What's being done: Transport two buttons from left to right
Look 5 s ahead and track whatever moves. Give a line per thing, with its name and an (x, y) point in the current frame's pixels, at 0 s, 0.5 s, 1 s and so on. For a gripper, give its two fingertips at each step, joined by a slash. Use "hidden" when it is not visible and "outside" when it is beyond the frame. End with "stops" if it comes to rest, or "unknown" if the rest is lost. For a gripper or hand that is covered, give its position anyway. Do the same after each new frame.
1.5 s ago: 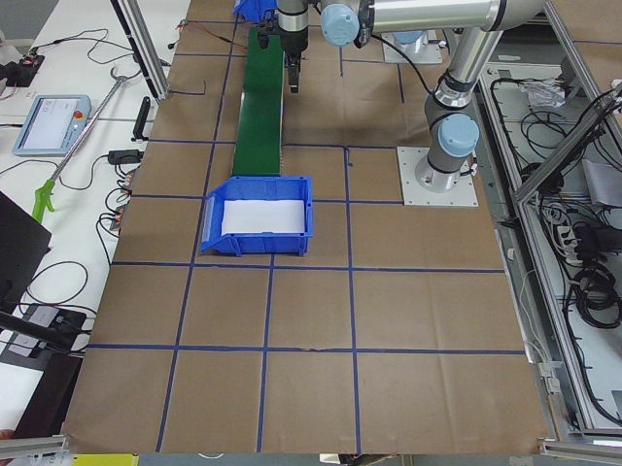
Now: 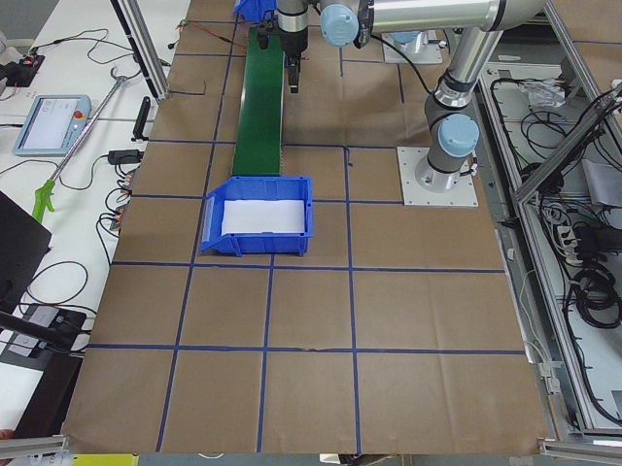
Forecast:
robot's right gripper: (266, 0)/outside (265, 2)/outside outside outside outside outside outside outside outside stops

